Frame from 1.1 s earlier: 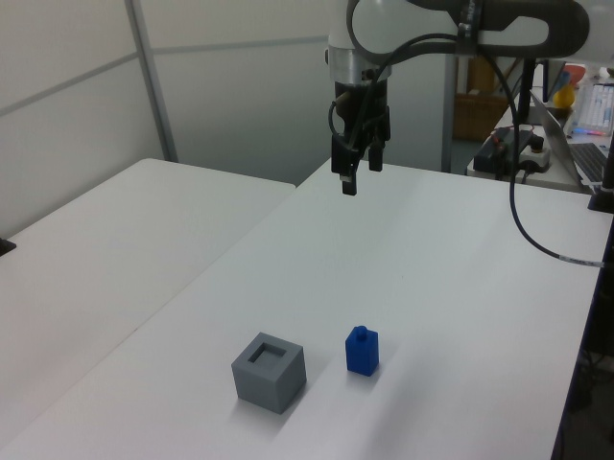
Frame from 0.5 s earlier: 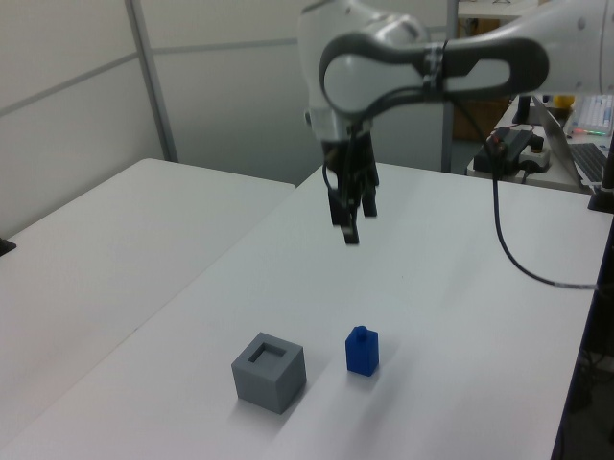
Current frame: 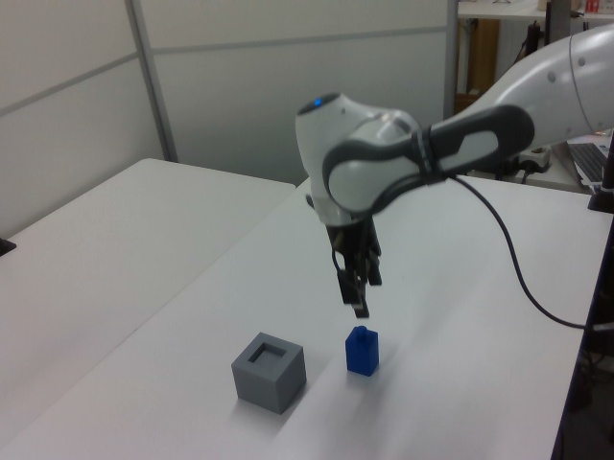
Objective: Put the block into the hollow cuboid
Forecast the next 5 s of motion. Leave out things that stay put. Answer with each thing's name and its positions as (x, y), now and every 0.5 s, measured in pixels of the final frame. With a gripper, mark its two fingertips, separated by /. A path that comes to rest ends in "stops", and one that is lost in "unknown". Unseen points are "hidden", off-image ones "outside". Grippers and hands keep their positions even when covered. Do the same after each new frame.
blue block with knob: (362, 352) (362, 352) (362, 352) (362, 351) (364, 345) (354, 316) (317, 294) (279, 326) (264, 342) stops
gripper: (376, 285)/(363, 314) (381, 319)/(368, 350) (378, 333)/(365, 362) (360, 334)/(349, 354) (359, 336)/(349, 354) (354, 297)/(343, 314) (317, 271)/(305, 286) (271, 311)/(257, 329) (262, 324)/(246, 343) (262, 329)/(246, 347) (264, 289)/(232, 319)

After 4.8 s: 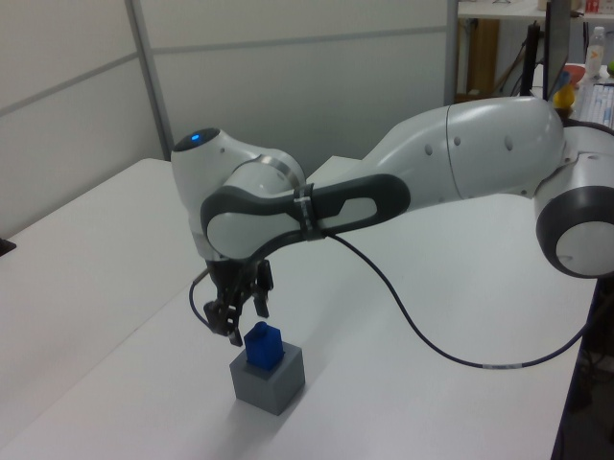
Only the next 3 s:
gripper: (263, 318)/(238, 344) (299, 245)/(268, 272) (387, 191)/(360, 213) (403, 182)/(377, 203) (398, 189)/(373, 211) (385, 182)/(360, 204) (383, 182)/(359, 204)

